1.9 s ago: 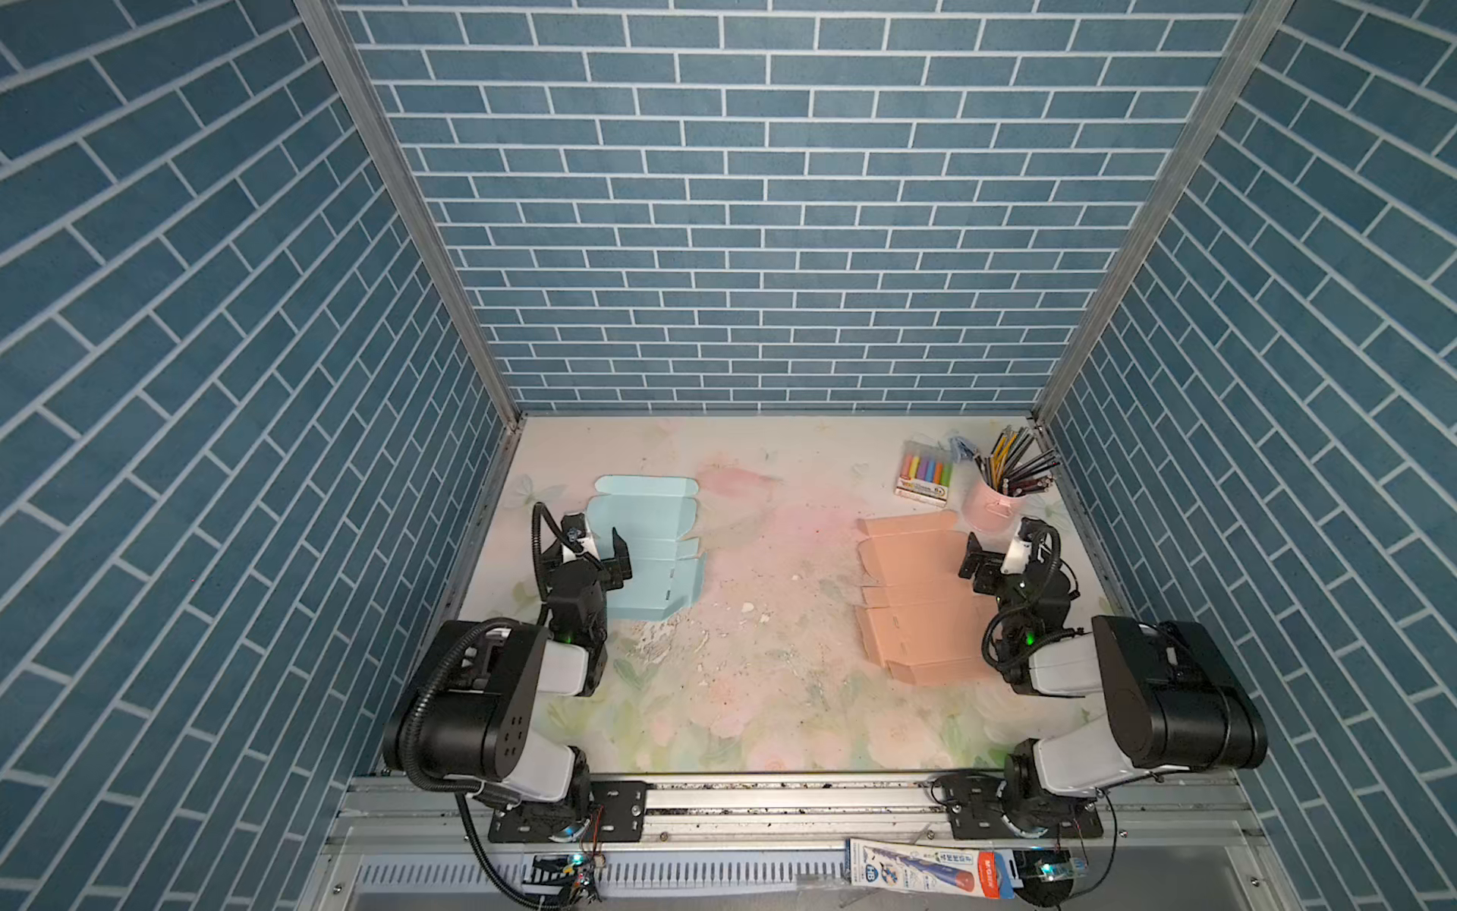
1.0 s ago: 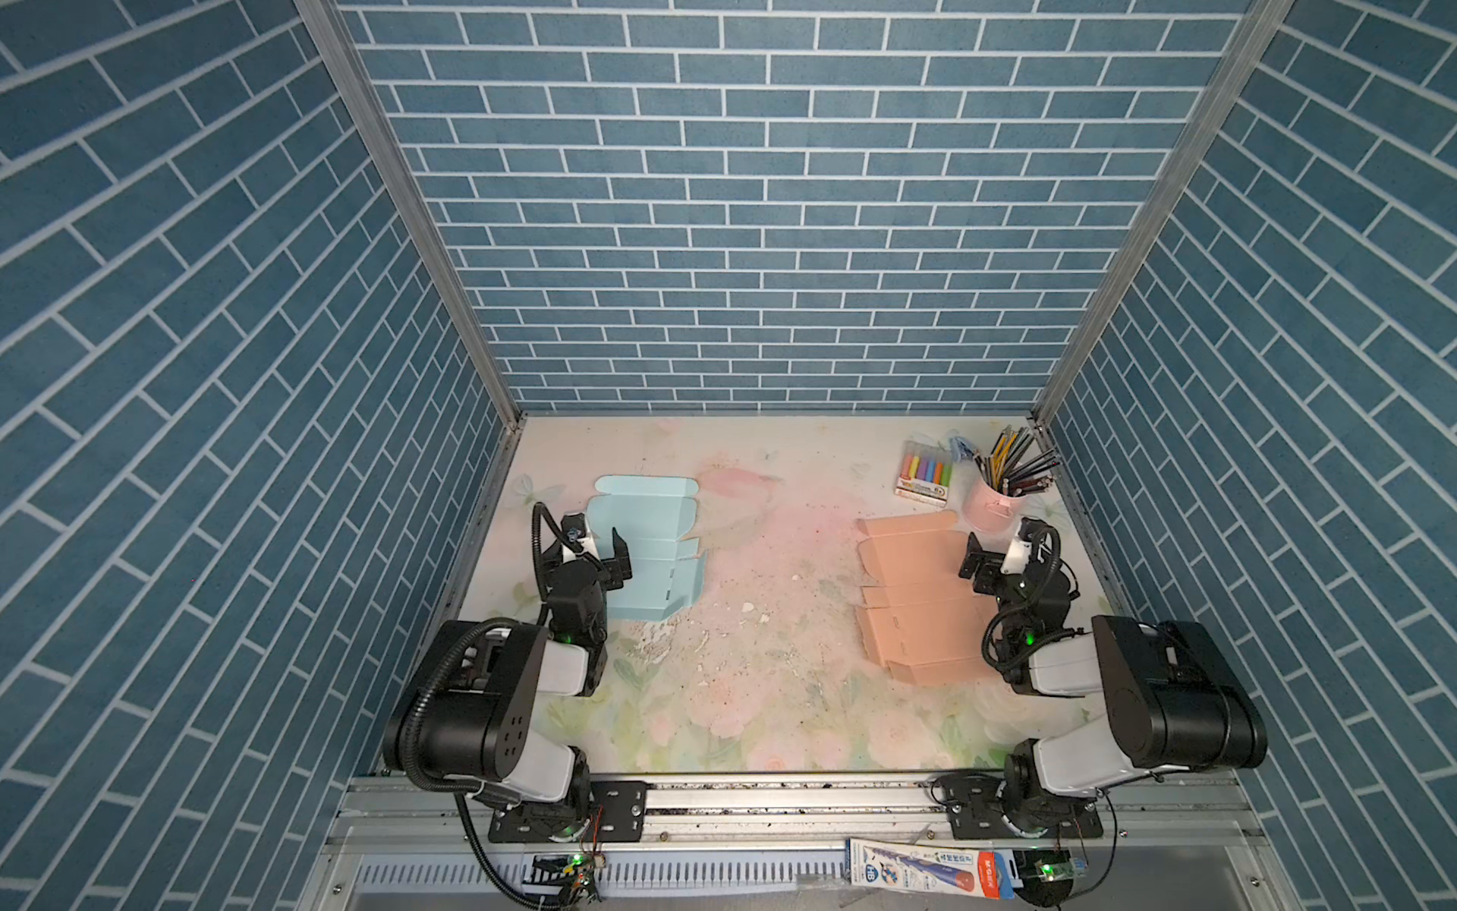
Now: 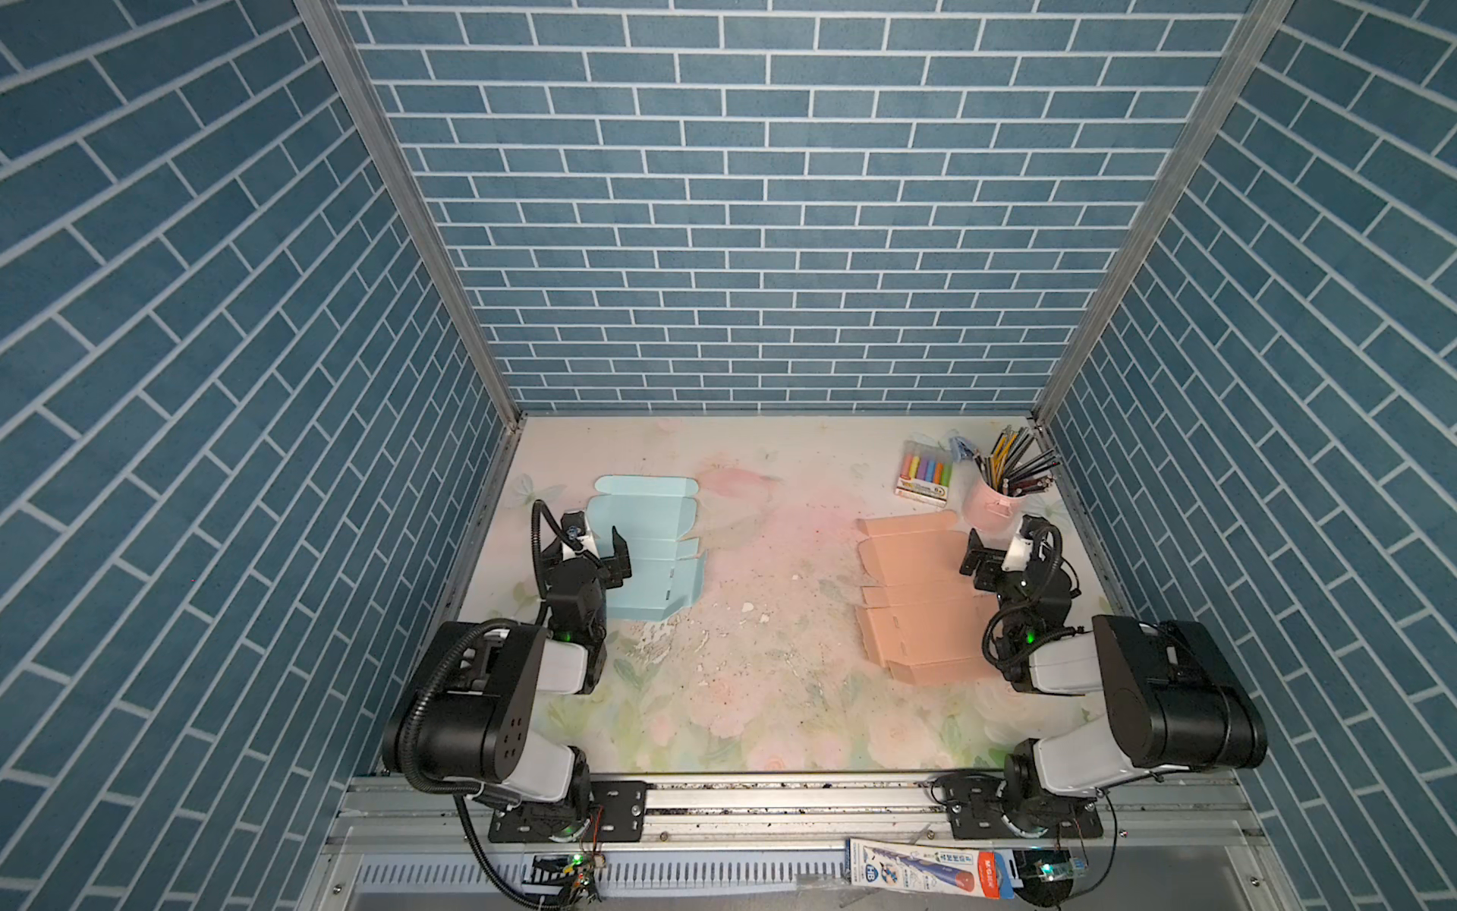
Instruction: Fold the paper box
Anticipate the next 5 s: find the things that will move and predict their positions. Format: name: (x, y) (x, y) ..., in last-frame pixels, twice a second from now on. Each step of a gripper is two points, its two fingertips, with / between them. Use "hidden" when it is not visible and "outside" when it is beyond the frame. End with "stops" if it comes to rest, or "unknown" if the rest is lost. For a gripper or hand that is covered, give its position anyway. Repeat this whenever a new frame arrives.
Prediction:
light blue paper box: (633, 553) (633, 553) (633, 553) (633, 553) (633, 553) (633, 553) (633, 553) (632, 555) (665, 556) (712, 555) (728, 554)
robot's left gripper: (561, 537)/(612, 530) (557, 525)/(610, 518) (623, 504)/(671, 499) (659, 563)/(703, 557) (663, 595)/(710, 597) (659, 607)/(695, 611) (671, 609)/(690, 612) (673, 612)/(684, 613) (700, 609)/(701, 609) (755, 611)/(767, 615) (770, 600)/(792, 607)
robot's right gripper: (975, 532)/(1031, 542) (986, 514)/(1047, 523) (935, 525)/(989, 536) (847, 566)/(894, 562) (817, 574)/(864, 564) (822, 571)/(870, 562) (832, 564)/(881, 556) (842, 564)/(890, 555) (848, 563)/(896, 554) (861, 569)/(908, 561) (841, 586)/(884, 583)

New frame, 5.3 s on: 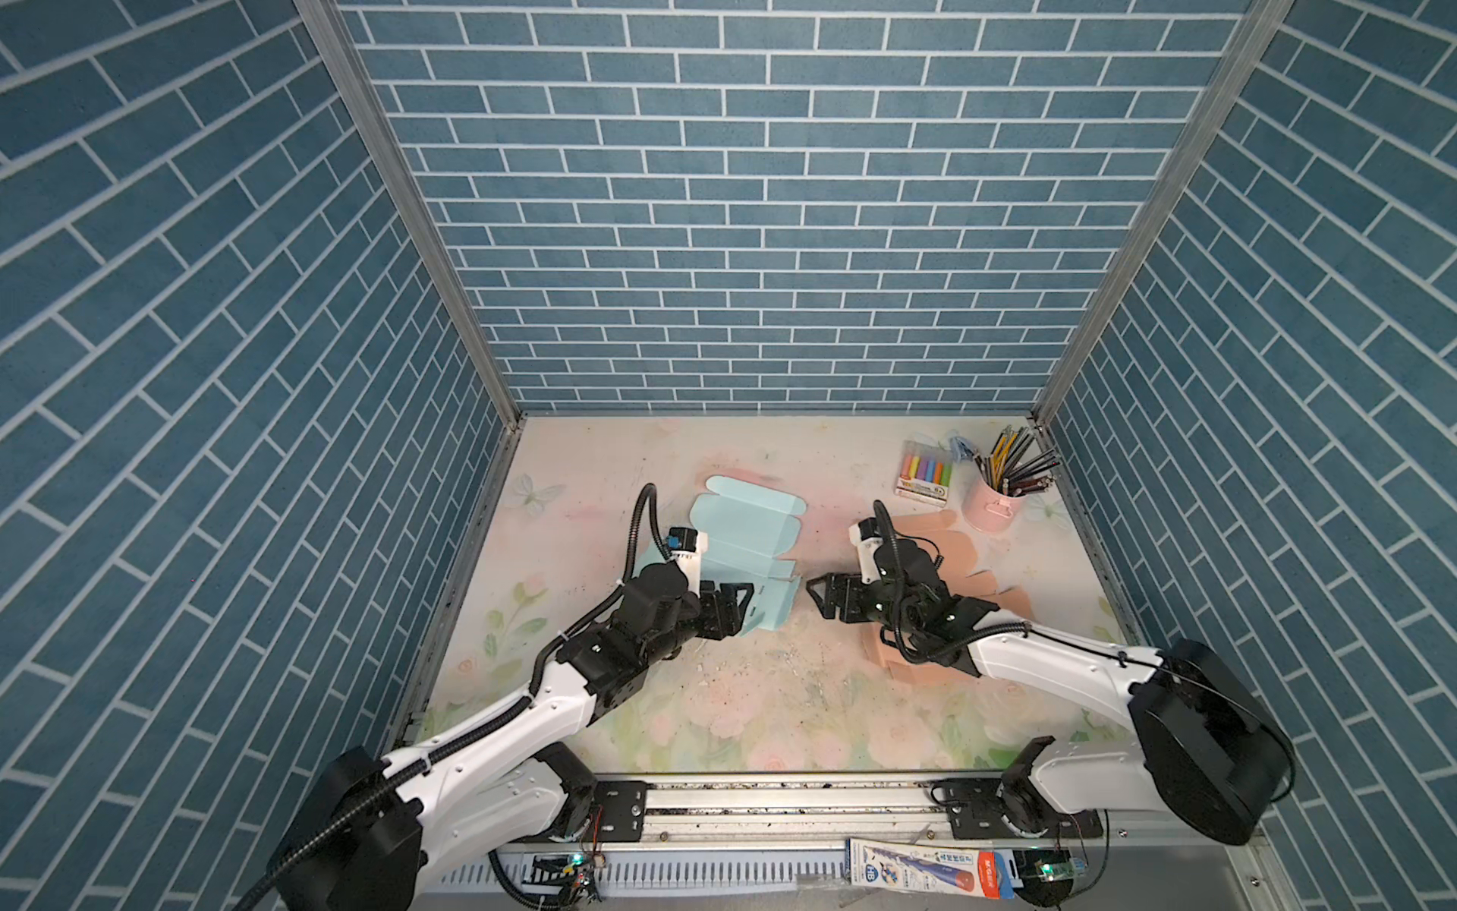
light blue paper box: (731, 556) (731, 556) (731, 556) (730, 557) (719, 565) (702, 585) (695, 602) (691, 609) stops
robot's left gripper: (715, 585)/(752, 588) (686, 581)/(727, 586) (685, 586)/(725, 592) (685, 587)/(725, 593) (682, 589)/(723, 593) (682, 591)/(723, 595) (679, 597)/(721, 600) (680, 602)/(722, 604) (677, 609)/(720, 610) (670, 620)/(713, 619) (669, 638)/(708, 636)
robot's right gripper: (807, 586)/(845, 585) (765, 595)/(802, 593) (772, 606)/(801, 606) (778, 607)/(794, 607) (780, 599)/(786, 599) (778, 595)/(780, 594) (773, 587)/(775, 586) (753, 571)/(756, 567) (754, 579)/(772, 555) (761, 559)/(791, 534) (785, 592)/(819, 574)

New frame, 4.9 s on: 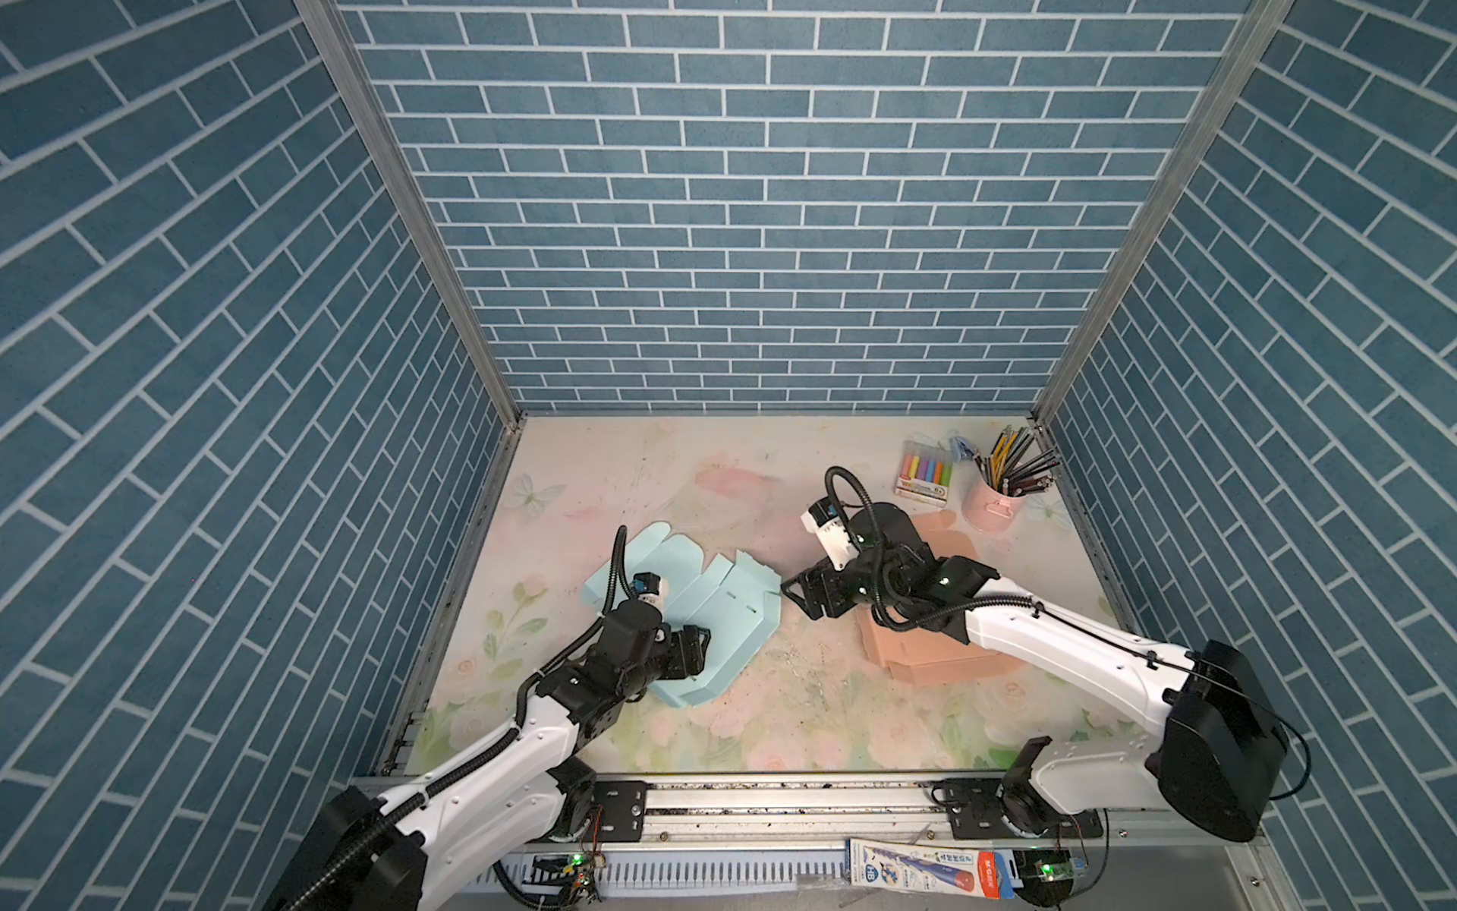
robot's left gripper: (669, 636)/(709, 634) (678, 652)/(714, 651) (694, 661)/(715, 660) (701, 663)/(714, 663) (707, 664)/(719, 664) (710, 659)/(721, 659) (703, 651)/(715, 653) stops
robot's right gripper: (784, 587)/(818, 568) (787, 636)/(818, 625) (770, 661)/(795, 660) (755, 651)/(776, 656) (749, 643)/(762, 648) (752, 637)/(758, 640) (766, 626)/(771, 629) (770, 603)/(783, 608) (760, 628)/(769, 632) (774, 628)/(778, 630) (786, 605)/(790, 604)

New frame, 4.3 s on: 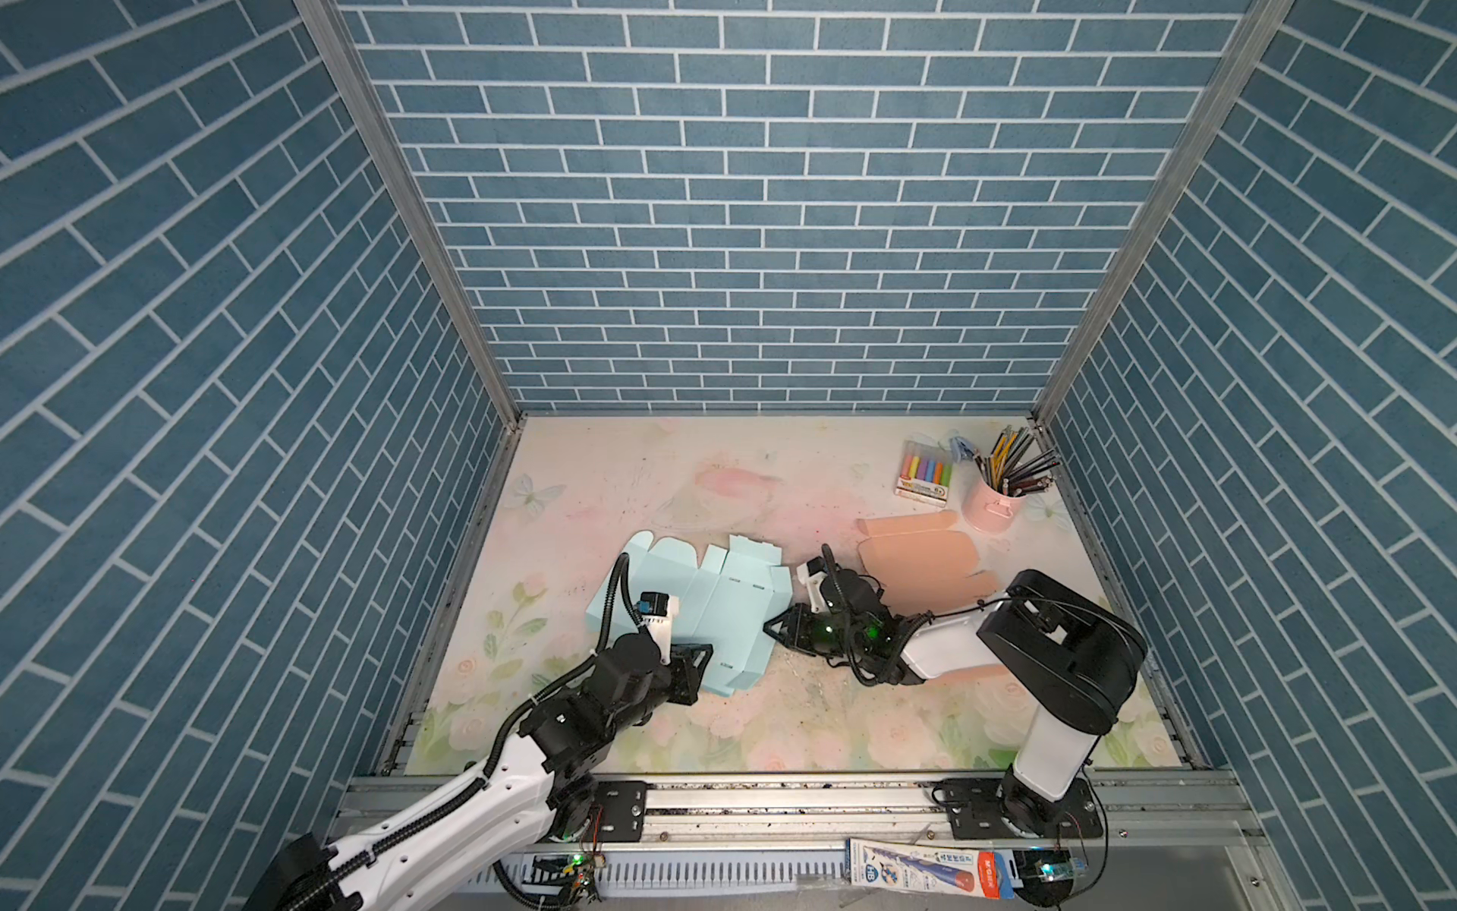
light blue paper box: (690, 608) (700, 613) (711, 619) (722, 624) (722, 624) (723, 624) (729, 631) stops
robot's left gripper: (700, 648)/(711, 649) (699, 646)/(710, 647) (699, 648)/(710, 649) (702, 644)/(713, 645) (702, 644)/(713, 645) (701, 642)/(712, 644) (700, 640)/(711, 641) (699, 641)/(710, 642) (696, 624)/(697, 624) (682, 583)/(682, 583) (683, 579)/(683, 579)
robot's right gripper: (765, 627)/(771, 630) (777, 609)/(781, 610) (795, 610)/(805, 608) (799, 625)/(814, 626) (793, 613)/(800, 614) (798, 610)/(799, 610) (804, 595)/(806, 594) stops

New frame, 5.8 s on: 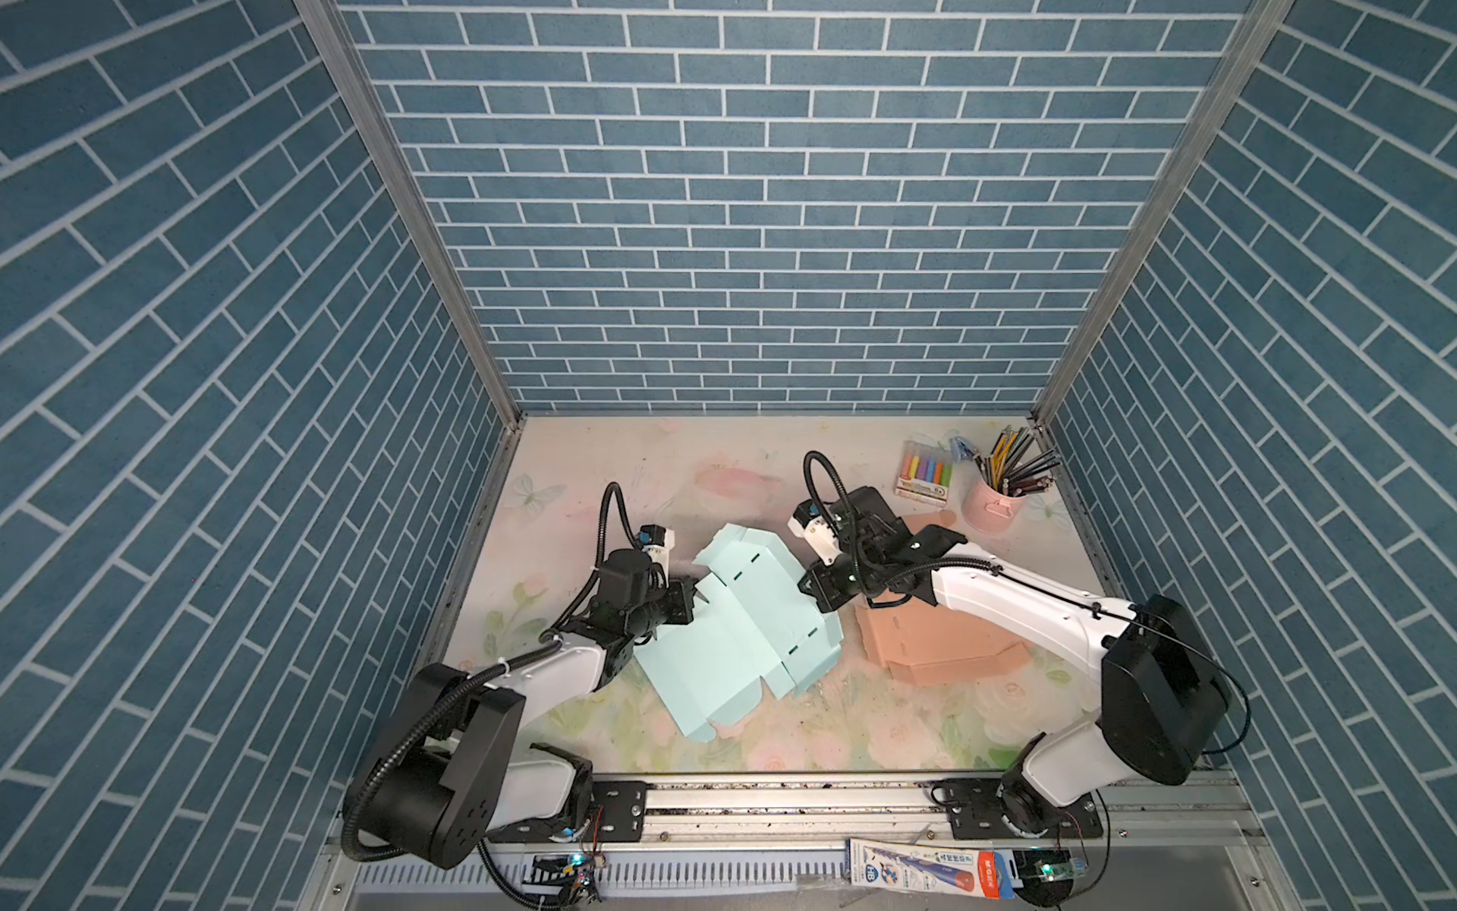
light blue paper box: (738, 635) (737, 645) (732, 662) (736, 659) (740, 665) (740, 675) (740, 670) (747, 673) (758, 676) stops
robot's right gripper: (800, 588)/(801, 587) (793, 590)/(794, 589) (784, 602)/(785, 600) (785, 597)/(785, 596) (783, 603)/(783, 602) (781, 605)/(782, 603) (779, 601)/(779, 600) (778, 601)/(778, 599) (785, 604)/(785, 602) (776, 599)/(776, 598) (770, 592)/(770, 591)

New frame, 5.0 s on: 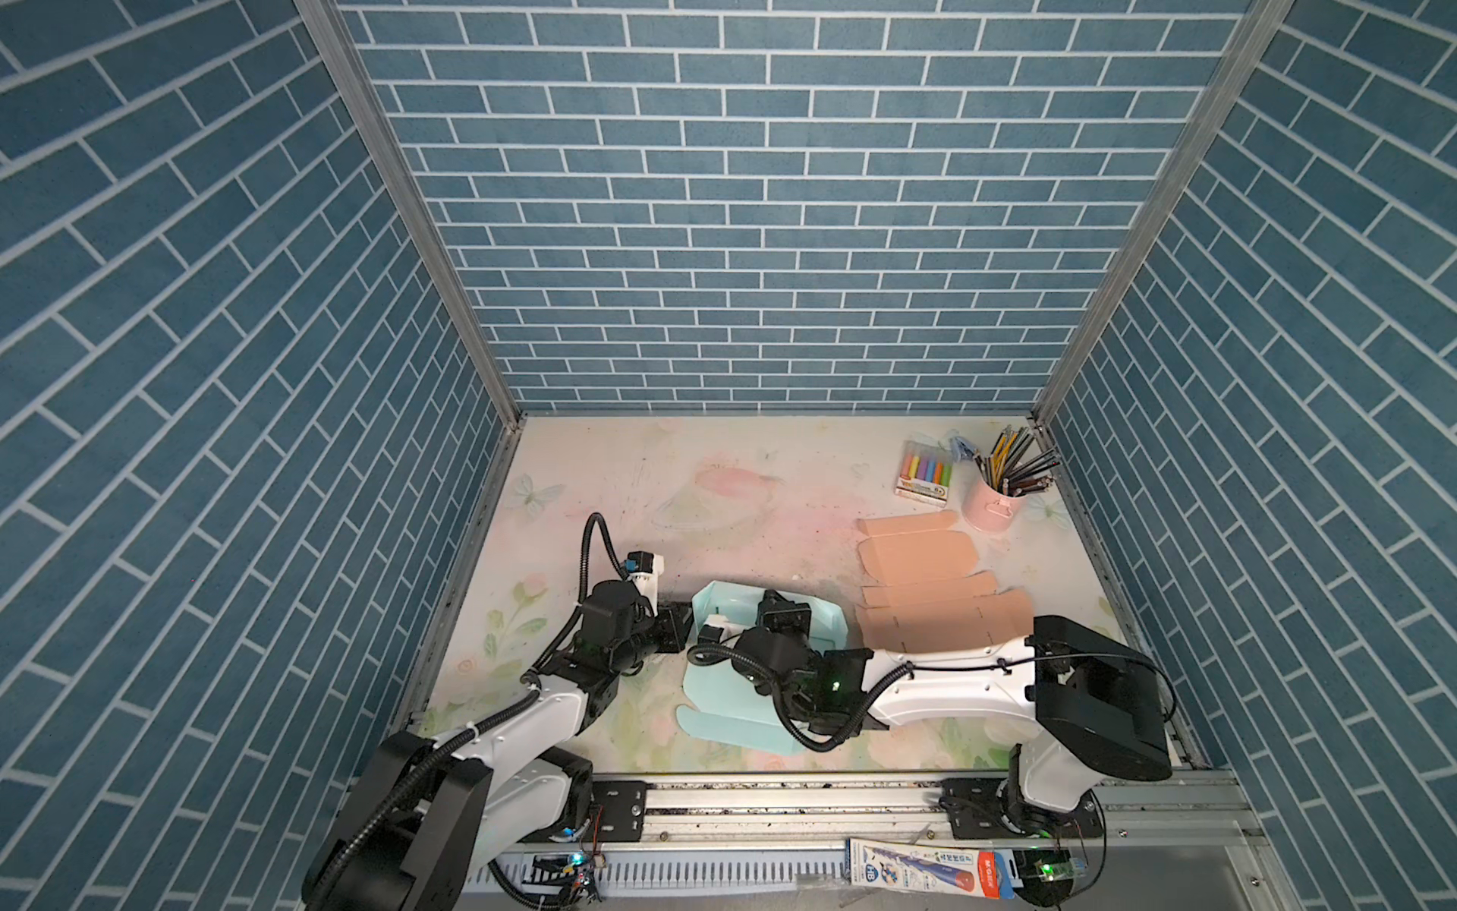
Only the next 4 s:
light blue paper box: (760, 665) (765, 668) (769, 673) (765, 677) (763, 681) (757, 685) stops
robot's left gripper: (688, 607)/(699, 607) (691, 623)/(703, 624) (693, 635)/(713, 638) (696, 632)/(718, 637) (705, 636)/(718, 639) stops
robot's right gripper: (770, 592)/(770, 591) (773, 598)/(773, 597) (769, 603)/(769, 602) (765, 610)/(765, 608) (761, 614)/(761, 613) (761, 617)/(761, 616) (751, 641)/(756, 620) (706, 636)/(731, 603) (738, 597)/(759, 584)

